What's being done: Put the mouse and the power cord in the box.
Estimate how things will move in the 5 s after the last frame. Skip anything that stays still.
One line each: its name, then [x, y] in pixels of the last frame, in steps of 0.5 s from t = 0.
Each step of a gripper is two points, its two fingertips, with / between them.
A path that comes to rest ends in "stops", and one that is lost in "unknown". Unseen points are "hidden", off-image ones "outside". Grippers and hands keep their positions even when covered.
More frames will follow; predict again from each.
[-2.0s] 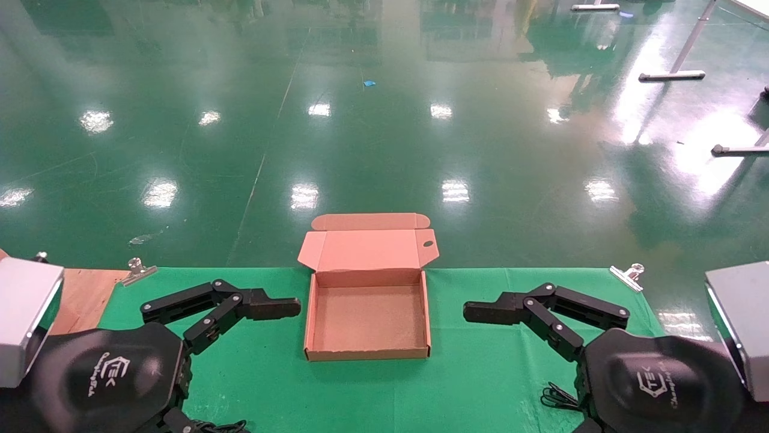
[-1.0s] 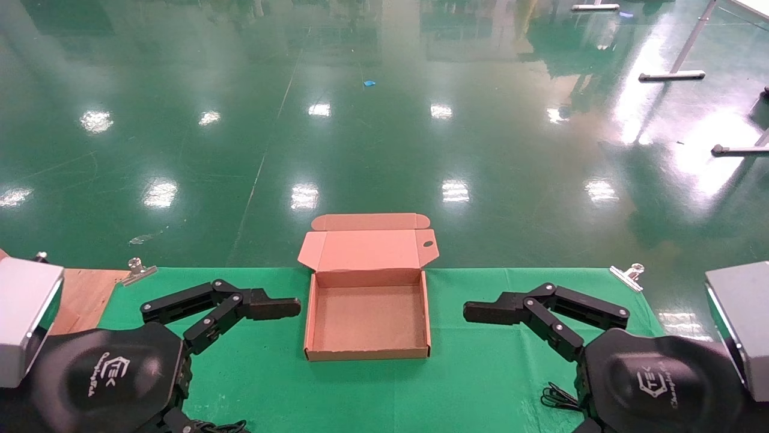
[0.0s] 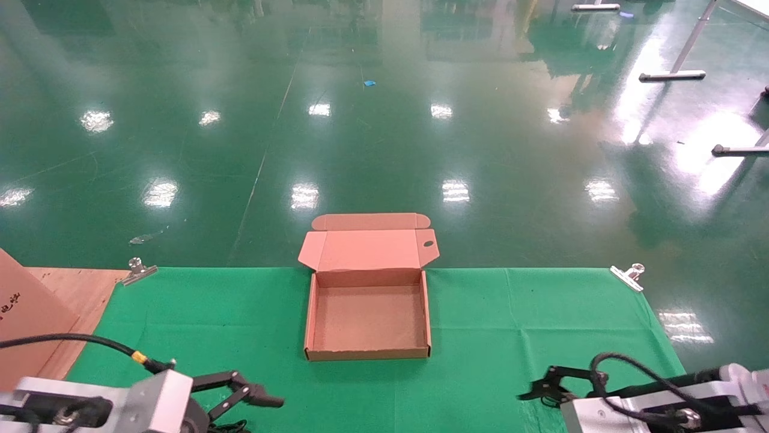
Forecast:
black wired mouse: hidden hidden hidden [690, 432] [690, 432] [690, 432] [690, 432] [683, 430] [633, 408] [506, 325] [423, 292]
bundled black power cord: [199, 431] [199, 431] [199, 431] [199, 431] [199, 431] [199, 431] [199, 431] [198, 429] [208, 406] [251, 323] [291, 282]
robot's left gripper: outside/[272, 411] outside/[225, 402] outside/[206, 397] outside/[197, 402] outside/[196, 408] outside/[193, 413] outside/[194, 424] outside [187, 412]/[192, 399] [231, 326]/[236, 314] [273, 278]/[278, 265]
robot's right gripper: outside/[530, 421] outside/[580, 384] outside/[591, 384] outside/[584, 383] outside/[579, 389] outside/[581, 393] outside/[584, 406] [589, 426]/[584, 414] [573, 373]/[571, 368] [517, 282]/[516, 278] [453, 243]/[452, 238]

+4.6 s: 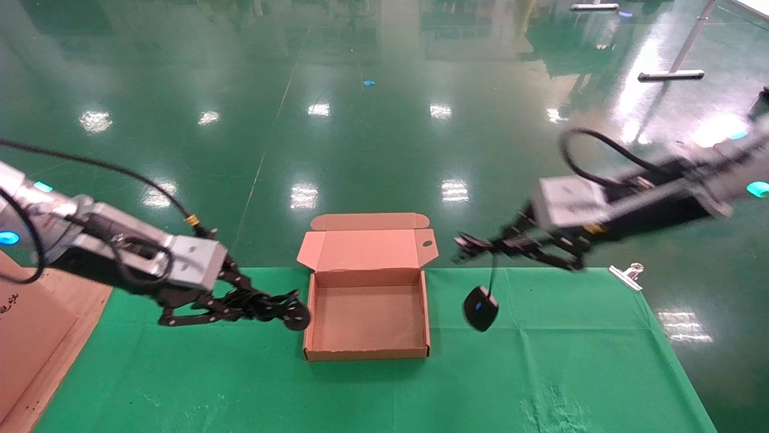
black wired mouse: [481, 308] [408, 287] [473, 281] [487, 309] [489, 309] [510, 308] [459, 306] [391, 311] [364, 324] [380, 323] [384, 322]
bundled black power cord: [260, 307] [299, 275] [357, 245] [386, 265] [377, 289] [372, 299] stops
robot's left gripper: [244, 309]/[249, 296] [278, 279]/[283, 266] [331, 249]/[333, 239] [366, 265]/[367, 256] [367, 288]/[368, 279] [369, 291]/[370, 278] [334, 286]/[329, 256] [237, 293]/[223, 248] [217, 296]/[200, 248] stops
robot's right gripper: [499, 268]/[498, 264] [448, 239]/[447, 234] [464, 232]/[463, 228] [508, 254]/[507, 249] [517, 263]/[516, 259] [513, 263]/[512, 259] [460, 257]/[459, 253] [381, 271]/[380, 267] [371, 280]/[371, 277] [390, 292]/[389, 288] [391, 296]/[389, 282]

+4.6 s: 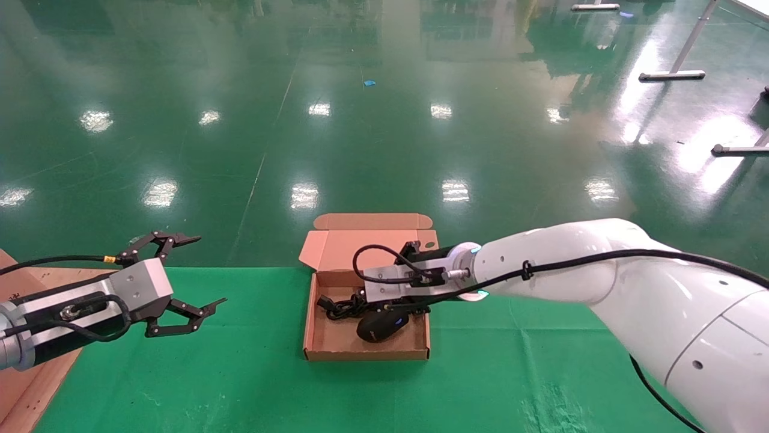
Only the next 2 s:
robot's left gripper: [216, 295]/[198, 247] [224, 296]/[206, 248] [257, 302]/[236, 249] [283, 318]/[264, 257] [296, 356]/[283, 278]
robot's right gripper: [390, 293]/[390, 288] [390, 302]/[388, 284] [379, 349]/[383, 310] [375, 373]/[388, 319] [399, 386]/[414, 318]

